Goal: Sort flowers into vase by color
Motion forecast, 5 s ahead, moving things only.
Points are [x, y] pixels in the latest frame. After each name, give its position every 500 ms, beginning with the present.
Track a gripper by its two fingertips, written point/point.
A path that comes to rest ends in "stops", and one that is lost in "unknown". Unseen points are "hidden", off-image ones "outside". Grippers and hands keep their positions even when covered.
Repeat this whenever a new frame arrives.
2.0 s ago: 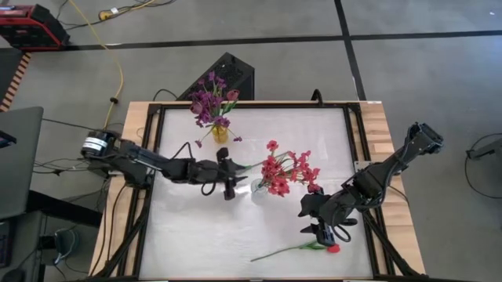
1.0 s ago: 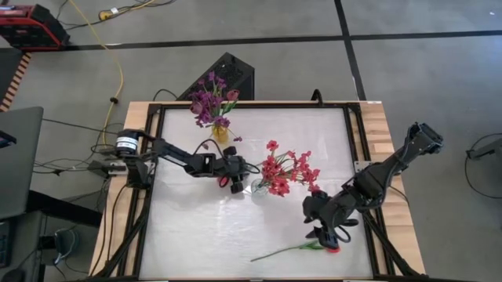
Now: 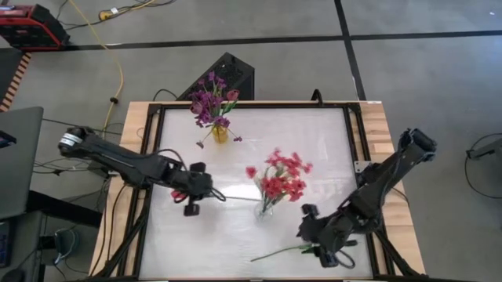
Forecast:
red tulip with green stem: [210, 197] [194, 201] [212, 218] [225, 222] [233, 221] [236, 219] [238, 218] [251, 216] [249, 225] [240, 223] [242, 217]
robot's left gripper: [210, 195]/[210, 195] [191, 200]/[191, 201] [201, 212]/[201, 212] [221, 217]/[221, 217] [237, 222]/[237, 222] [243, 221]/[243, 221] [240, 221]/[238, 222] [222, 215]/[217, 221] [203, 200]/[200, 208] stops
robot's right gripper: [302, 252]/[297, 236] [286, 259]/[280, 245] [270, 247]/[268, 238] [262, 247]/[264, 234] [254, 243]/[257, 229] [252, 238]/[255, 225] [255, 232]/[255, 231] [269, 225]/[269, 224] [265, 234]/[265, 234] [246, 220]/[246, 219] [250, 211]/[250, 210]

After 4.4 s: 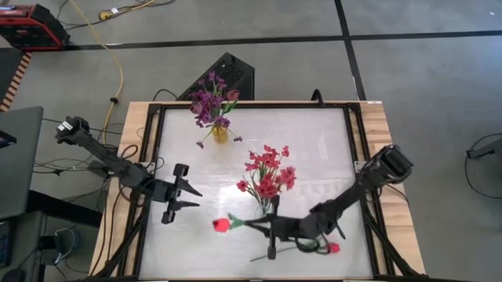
red tulip with green stem: [239, 224] [242, 218] [244, 213] [244, 209] [248, 205] [243, 219] [235, 237] [235, 237] [235, 237] [238, 224] [243, 214]
robot's left gripper: [201, 197]/[199, 205] [202, 198]/[200, 206] [203, 199]/[201, 207] [203, 199]/[201, 207] [204, 198]/[202, 206] [204, 198]/[202, 206] [204, 199]/[202, 206] [204, 199]/[202, 207] [203, 205]/[200, 212] [201, 210]/[197, 217] [201, 212]/[197, 219]
robot's right gripper: [245, 224]/[245, 223] [249, 212]/[249, 211] [249, 211]/[250, 210] [250, 208]/[250, 207] [252, 207]/[256, 200] [259, 212]/[264, 198] [263, 232]/[263, 216] [266, 257]/[263, 242] [242, 262]/[242, 261] [228, 231]/[228, 231] [241, 215]/[241, 215]

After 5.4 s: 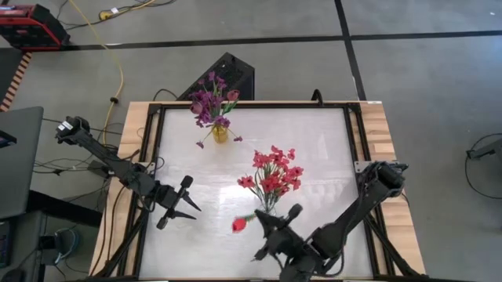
red tulip with green stem: [302, 248] [302, 248] [302, 248] [302, 248] [302, 248] [302, 248] [302, 248] [296, 245] [288, 241] [281, 247] [269, 263]
robot's left gripper: [201, 212]/[197, 219] [199, 217]/[194, 224] [217, 225]/[213, 232] [236, 245]/[232, 252] [273, 258]/[270, 270] [292, 251]/[291, 262] [288, 242]/[288, 253] [284, 248]/[284, 248] [277, 243]/[277, 243] [262, 235]/[262, 235] [248, 256]/[248, 256]
robot's right gripper: [255, 208]/[256, 208] [264, 223]/[264, 223] [292, 242]/[292, 240] [302, 253]/[304, 248] [314, 273]/[315, 262] outside/[327, 274] outside/[328, 276] outside/[324, 272] outside/[322, 277] outside [277, 277]/[277, 267]

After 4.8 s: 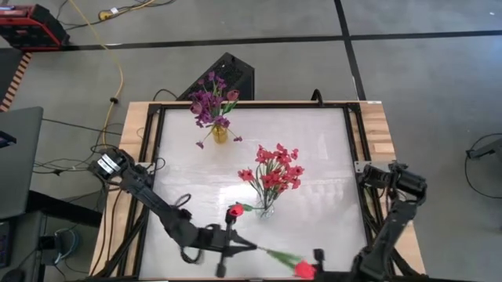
red tulip with green stem: [276, 255] [258, 276] [256, 276] [260, 273] [269, 263] [278, 231] [276, 220] [271, 212] [265, 203] [260, 194] [255, 190]
clear vase with red flowers: [271, 179] [271, 179] [271, 179] [271, 179] [271, 179] [271, 179] [267, 176] [261, 173] [254, 171] [247, 169] [252, 172]
robot's left gripper: [257, 247]/[257, 247] [245, 266]/[245, 266] [244, 265]/[244, 265] [246, 260]/[246, 260] [250, 253]/[248, 258] [241, 234]/[240, 241] [242, 233]/[241, 240] [242, 233]/[241, 239] [243, 232]/[242, 238] [240, 229]/[239, 235] [240, 215]/[240, 220]
robot's right gripper: outside/[293, 275] [254, 279]/[252, 268] [246, 271]/[245, 256] [243, 264]/[242, 253] [253, 254]/[253, 253] [272, 220]/[273, 219] [273, 212]/[273, 211] [269, 213]/[269, 212] [261, 203]/[262, 202] [259, 195]/[259, 194] [256, 189]/[257, 188]

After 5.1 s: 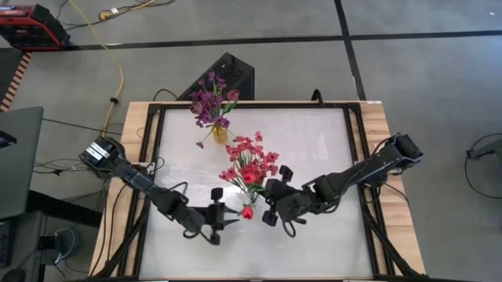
robot's left gripper: [240, 214]/[239, 220] [234, 214]/[234, 219] [234, 216]/[233, 222] [230, 212]/[229, 217] [215, 178]/[215, 183] [200, 165]/[201, 170] stops
robot's right gripper: [257, 190]/[257, 189] [256, 192]/[257, 190] [260, 202]/[264, 190] [289, 191]/[293, 179] [301, 175]/[303, 168] [306, 156]/[307, 156] [315, 150]/[315, 149] [317, 146]/[317, 146] [315, 147]/[315, 146] [316, 143]/[316, 142] [316, 144]/[316, 142]

